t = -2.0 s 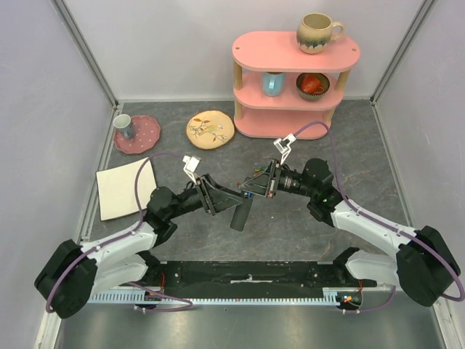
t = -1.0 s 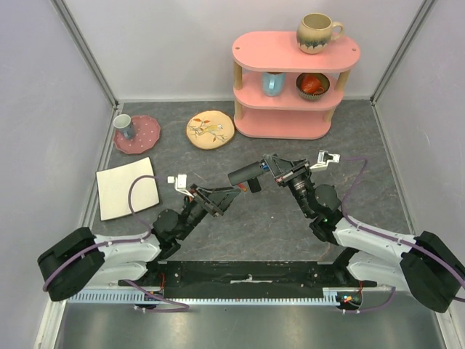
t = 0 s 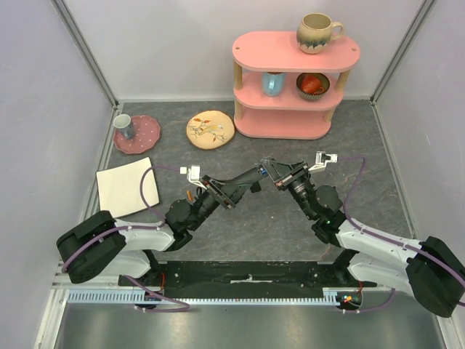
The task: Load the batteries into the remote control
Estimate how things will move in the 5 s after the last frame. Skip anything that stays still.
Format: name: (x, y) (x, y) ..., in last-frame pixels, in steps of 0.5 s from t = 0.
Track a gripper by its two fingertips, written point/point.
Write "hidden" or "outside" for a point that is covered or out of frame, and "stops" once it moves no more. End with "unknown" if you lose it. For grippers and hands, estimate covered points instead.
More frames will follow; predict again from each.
black remote control: (247, 177) (247, 178) (245, 176) (240, 174) (252, 202) (252, 212) (251, 214) (251, 213) (250, 211) (247, 200) (247, 187)
robot's left gripper: (246, 179)/(251, 181) (248, 180)/(249, 181) (245, 181)/(246, 182) (230, 176)/(230, 177) (243, 200)/(244, 201) (241, 210)/(241, 211) (243, 210)/(243, 211) (244, 208)/(244, 208) (243, 200)/(244, 201) (225, 181)/(228, 181) (222, 182)/(225, 182)
robot's right gripper: (262, 160)/(262, 160) (260, 162)/(260, 163) (257, 168)/(260, 171) (269, 156)/(281, 158) (260, 165)/(272, 161) (262, 196)/(267, 190) (257, 209)/(258, 202) (255, 217)/(255, 213) (254, 215)/(254, 215) (253, 209)/(253, 209) (252, 194)/(252, 194)

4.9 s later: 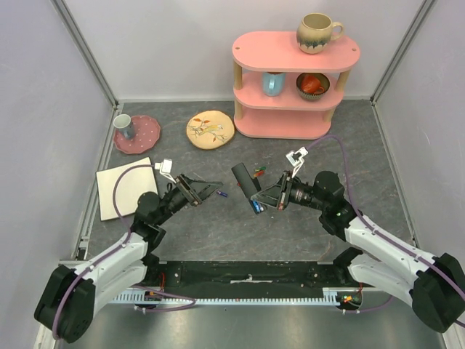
black remote control: (248, 188) (244, 185) (241, 185) (239, 186) (232, 190) (222, 196) (213, 202) (212, 206) stops
robot's left gripper: (218, 184)/(221, 183) (230, 180)/(233, 180) (238, 175)/(240, 176) (245, 180)/(245, 180) (244, 184)/(244, 184) (225, 179)/(225, 179) (218, 194)/(218, 194) (218, 203)/(219, 203) stops
robot's right gripper: (252, 197)/(252, 197) (245, 193)/(245, 193) (241, 193)/(241, 193) (240, 195)/(240, 195) (238, 199)/(240, 198) (256, 180)/(269, 178) (262, 187)/(274, 185) (249, 186)/(261, 182) (247, 187)/(260, 182) (248, 188)/(260, 184) (259, 184)/(259, 184)

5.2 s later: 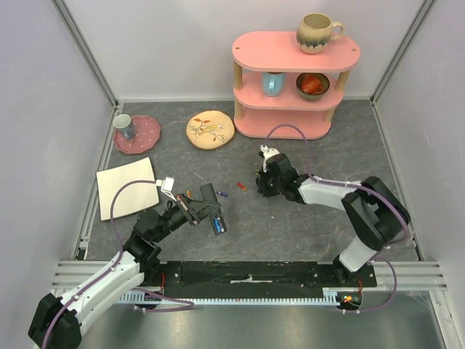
black remote control: (213, 209) (213, 208) (213, 208) (213, 208) (212, 208) (212, 208) (212, 208) (213, 208) (216, 208) (222, 200) (235, 197)
black battery cover: (261, 185) (259, 201) (259, 212) (259, 212) hidden hidden hidden hidden hidden (264, 201) (257, 199)
robot's left gripper: (219, 203)/(219, 203) (219, 202)/(219, 202) (219, 202)/(219, 202) (219, 202)/(219, 202) (218, 202)/(218, 202) (218, 202)/(218, 202) (218, 202)/(218, 202) (218, 202)/(218, 202) (220, 202)/(221, 202) (226, 193)/(227, 192) (241, 190)/(241, 190)
robot's right gripper: (260, 190)/(260, 190) (259, 208)/(259, 208) (262, 210)/(273, 210) (252, 205)/(266, 200) (256, 214)/(270, 208) (253, 216)/(266, 210) (252, 216)/(265, 210) (255, 214)/(263, 211) (263, 218)/(271, 215) (263, 199)/(272, 195) (256, 200)/(265, 195)

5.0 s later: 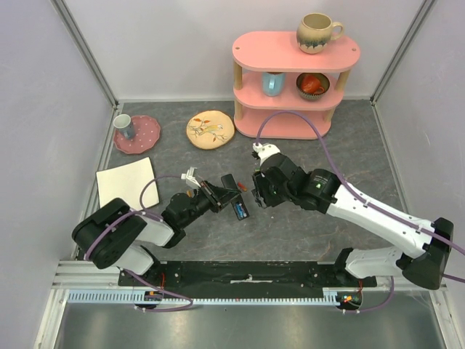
black battery cover: (258, 198) (249, 207) (246, 210) stops
robot's left gripper: (240, 191)/(240, 190) (244, 189)/(244, 189) (245, 190)/(245, 190) (245, 189)/(245, 189) (245, 190)/(245, 189) (245, 191)/(246, 190) (246, 191)/(246, 191) (247, 193)/(248, 193) (248, 195)/(249, 194) (249, 194)/(249, 194) (246, 191)/(247, 191)
robot's right gripper: (258, 198)/(267, 194) (248, 210)/(256, 205) stops

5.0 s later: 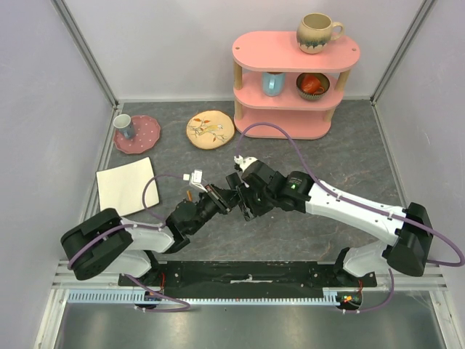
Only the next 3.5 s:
black remote control: (240, 197) (240, 191) (240, 186) (238, 189) (222, 188) (207, 188) stops
black battery cover: (246, 212) (247, 206) (246, 202) (242, 201) (223, 197) (207, 197) stops
robot's left gripper: (246, 191)/(247, 191) (247, 184)/(247, 184) (246, 180)/(247, 179) (241, 184)/(242, 184) (217, 182)/(219, 181) (205, 177)/(207, 177) (202, 184)/(203, 184) (201, 184)/(211, 186)
robot's right gripper: (246, 212)/(254, 208) (248, 209)/(257, 204) (251, 201)/(262, 194) (261, 198)/(280, 189) (271, 198)/(290, 191) (275, 202)/(294, 195) stops

